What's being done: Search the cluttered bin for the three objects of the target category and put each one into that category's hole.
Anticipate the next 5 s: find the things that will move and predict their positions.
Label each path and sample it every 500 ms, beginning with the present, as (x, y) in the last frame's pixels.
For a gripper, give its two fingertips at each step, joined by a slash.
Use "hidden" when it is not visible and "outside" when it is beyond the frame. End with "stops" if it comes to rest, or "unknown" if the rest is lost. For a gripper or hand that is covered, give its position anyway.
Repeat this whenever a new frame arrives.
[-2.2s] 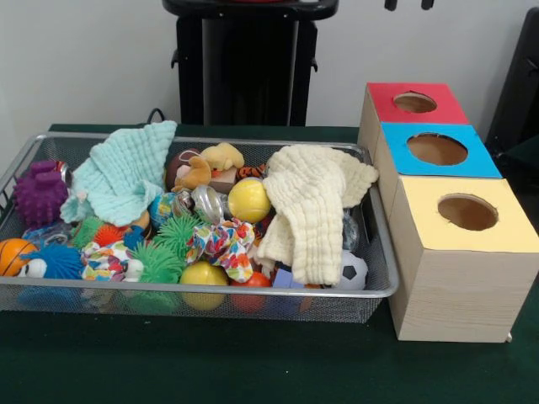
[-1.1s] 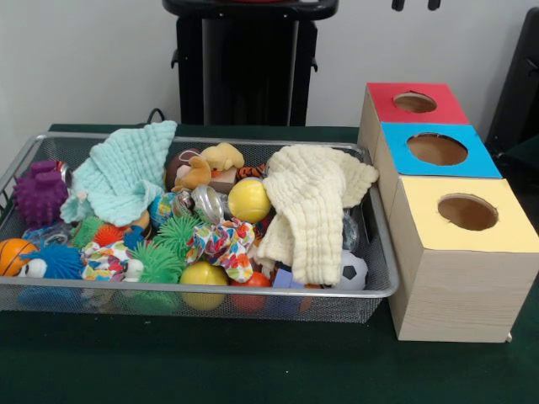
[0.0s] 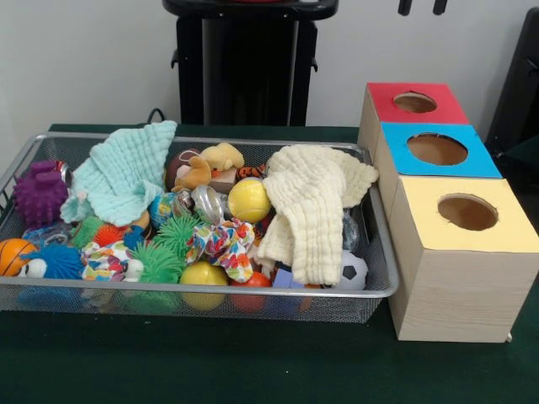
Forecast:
gripper: (430, 13)/(406, 13) (429, 15)/(405, 16) (422, 23)/(398, 24) (395, 39)/(369, 39) (354, 63)/(325, 62) (336, 81)/(308, 80) (338, 92)/(311, 93) (330, 103)/(304, 104) (331, 112)/(305, 114) (328, 124)/(300, 126) (323, 155)/(294, 157)

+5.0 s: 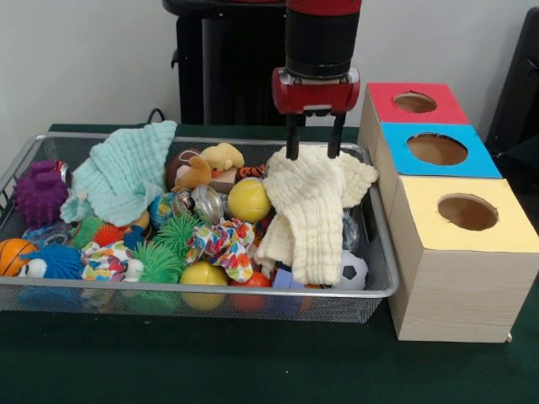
gripper: (323, 155)/(294, 157) (320, 209)/(289, 211) (304, 233)/(272, 236) (283, 224)/(249, 227) (258, 214)/(223, 215) (236, 226)/(201, 227) (235, 235)/(202, 237) (237, 239)/(206, 241) (229, 240)/(212, 241) (221, 241)/(221, 241) (223, 240)/(223, 240)

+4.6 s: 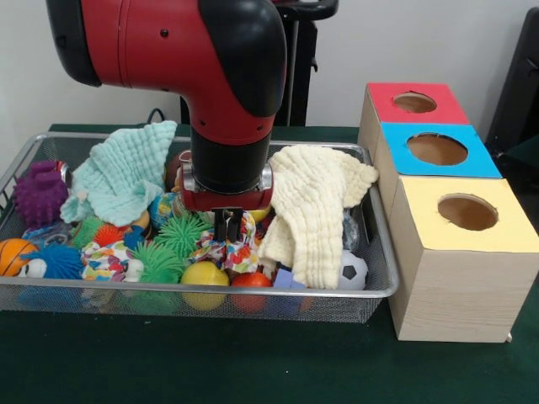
gripper: (221, 241)/(221, 241) (227, 238)/(227, 238) (257, 212)/(257, 212) (292, 169)/(292, 169) (315, 152)/(310, 152) (327, 161)/(290, 165) (310, 193)/(277, 197) (294, 208)/(262, 212) (284, 214)/(252, 218) (265, 228)/(232, 232) (254, 245)/(221, 248)

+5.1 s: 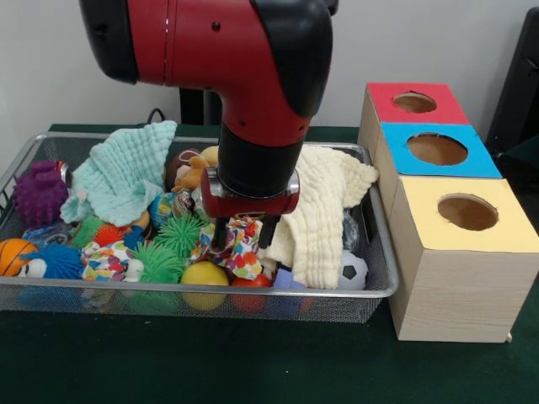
multicolored patterned fabric scrunchie: (230, 245) (227, 246) (222, 246) (219, 243) (235, 198) (277, 118) (355, 61) (456, 93) (516, 145) (496, 189) (470, 200)
gripper: (253, 247)/(221, 250) (245, 254)/(214, 257) (226, 257)/(219, 258) (220, 255)/(220, 255) (238, 215)/(238, 215) (280, 120)/(280, 120) (368, 61)/(368, 61) (472, 88)/(472, 88) (537, 146)/(537, 146) (513, 189)/(513, 189) (468, 210)/(468, 210)

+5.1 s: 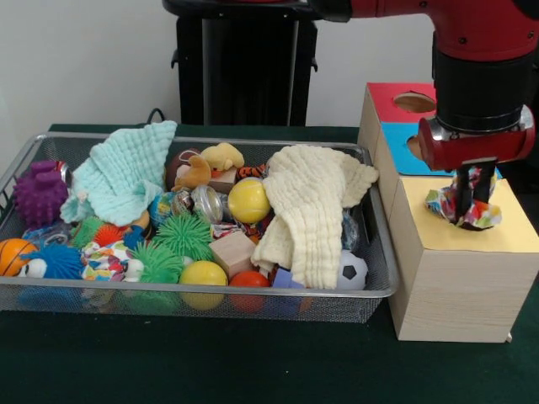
multicolored patterned fabric scrunchie: (465, 202) (467, 208) (467, 225) (467, 233) (467, 234) hidden hidden hidden (467, 212) (466, 206) (466, 203)
gripper: (466, 212)/(466, 212) (460, 234)/(460, 234) (444, 251)/(444, 251) (444, 243)/(444, 243) (444, 243)/(444, 243) (465, 246)/(441, 249) (464, 246)/(444, 248) (454, 245)/(454, 245) (460, 221)/(460, 221) (489, 171)/(478, 173) (509, 163)/(470, 169)

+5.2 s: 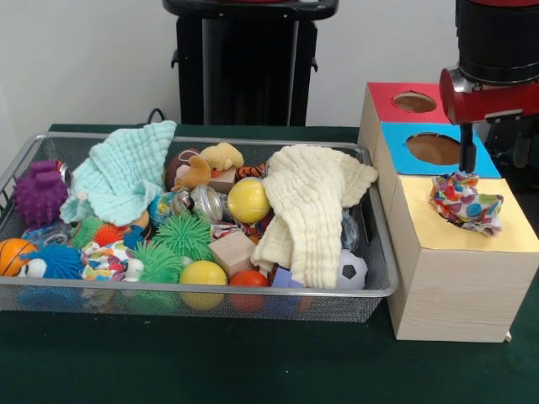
gripper: (506, 166)/(468, 172) (497, 171)/(465, 175) (467, 184)/(467, 184) (463, 226)/(463, 226) (460, 267)/(460, 267) (463, 259)/(463, 259) (476, 184)/(476, 184) (481, 110)/(481, 110) (345, 77)/(345, 77) (150, 117)/(150, 117) (138, 188)/(138, 188)

